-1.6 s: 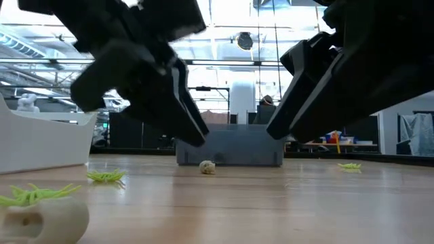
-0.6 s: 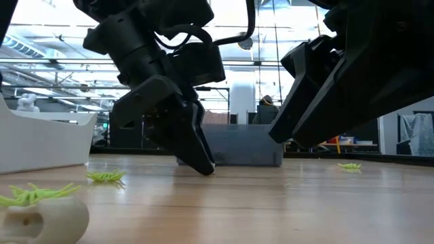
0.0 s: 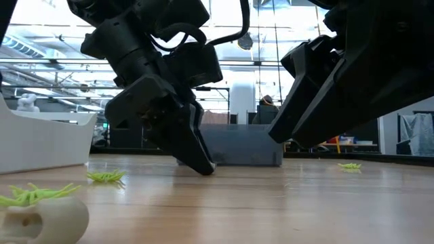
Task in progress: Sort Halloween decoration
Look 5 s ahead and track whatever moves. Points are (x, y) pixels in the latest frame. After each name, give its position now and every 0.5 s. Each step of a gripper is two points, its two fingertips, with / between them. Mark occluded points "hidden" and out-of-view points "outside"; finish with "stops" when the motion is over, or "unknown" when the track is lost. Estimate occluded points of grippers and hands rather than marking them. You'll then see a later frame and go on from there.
small ivory toy skull: (207, 167) (202, 167) (189, 159) (146, 115) (109, 76) (96, 60) (89, 43) (71, 2) (16, 14) (17, 49) hidden
robot's left gripper: (199, 180)/(195, 184) (196, 183)/(195, 184) (181, 168)/(179, 169) (124, 113)/(119, 114) (117, 76)/(113, 79) (102, 57)/(98, 61) (99, 51)/(95, 54) outside outside (32, 56)/(28, 56) (12, 98)/(6, 99)
robot's right gripper: (297, 141)/(278, 138) (292, 140)/(275, 137) (285, 138)/(271, 134) (283, 136)/(269, 133) (281, 136)/(268, 132) (278, 135)/(266, 131) (278, 135)/(266, 131) (277, 134)/(265, 130) (277, 133)/(265, 130) (272, 129)/(261, 127) (268, 128)/(258, 126)

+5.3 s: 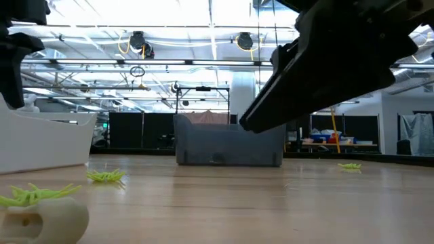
green toy spider: (106, 177) (106, 177) (106, 177) (108, 177) (111, 176) (114, 176) (114, 176) (114, 176) (116, 168) (162, 79) hidden
robot's left gripper: (18, 105)/outside (37, 66)/(15, 62) (41, 9)/outside outside outside outside outside outside outside outside outside
robot's right gripper: (254, 127)/(248, 126) (137, 66)/(149, 84) (109, 153)/(125, 150) (117, 172)/(133, 166) (128, 179)/(130, 178) (133, 140)/(133, 140) (121, 166)/(134, 160) (103, 177)/(123, 171) (123, 185)/(125, 184) (146, 113)/(146, 113) outside

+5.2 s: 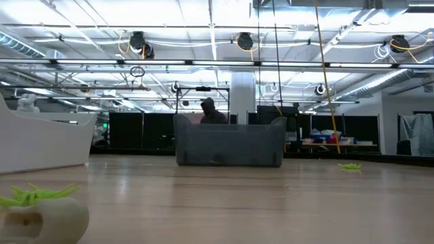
robot's left gripper: outside outside outside outside outside outside outside outside outside outside (92, 140)/outside

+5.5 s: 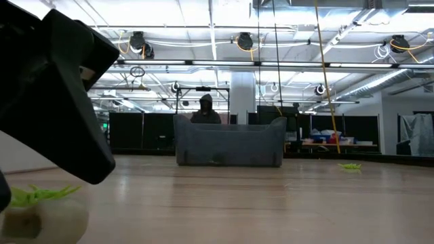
small ivory toy skull: (43, 222) (43, 222) (54, 199) (82, 142) (110, 84) (124, 36) (118, 1) hidden hidden hidden hidden
robot's left gripper: (103, 172)/outside (107, 193)/(8, 243) (101, 238)/outside (117, 230)/(109, 237) (140, 102)/(137, 103) (126, 35)/(121, 37) outside outside outside outside outside

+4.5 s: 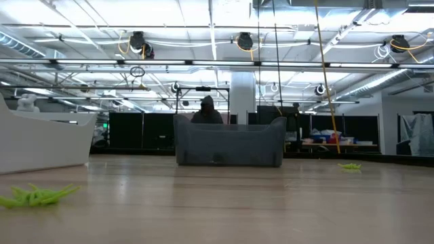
green toy spider: (350, 166) (350, 166) (350, 166) (350, 166) (350, 166) (350, 166) (349, 166) (348, 166) (346, 166) (341, 158) (345, 137)
robot's left gripper: outside outside (71, 18)/(68, 16) (46, 70)/(42, 69) (75, 70)/(66, 66) (115, 12)/outside (135, 22)/(130, 13) stops
robot's right gripper: outside outside (350, 14)/(327, 20) (371, 88)/(360, 79) (344, 50)/(336, 49) (337, 118)/(337, 116) (347, 141)/(345, 137) (355, 165)/(350, 160) (355, 167)/(353, 165) (344, 161)/(344, 161) (351, 125)/(351, 125)

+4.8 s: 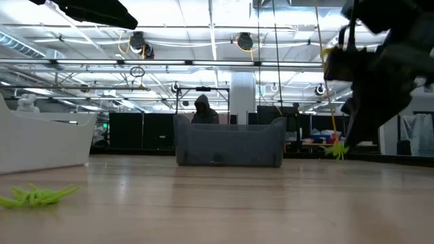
green toy spider: (336, 150) (358, 117) (360, 7) hidden hidden hidden hidden hidden hidden hidden hidden
robot's left gripper: (136, 24)/(128, 13) (136, 24)/(127, 13) (138, 25)/(130, 14) (146, 23)/(141, 10) (146, 23)/(142, 8) (156, 30)/(151, 8) (160, 23)/outside outside (83, 58)/outside (46, 140)/outside (50, 197)/outside
robot's right gripper: (348, 144)/(348, 144) (370, 110)/(370, 110) (373, 4)/(373, 4) outside outside outside outside outside outside outside outside

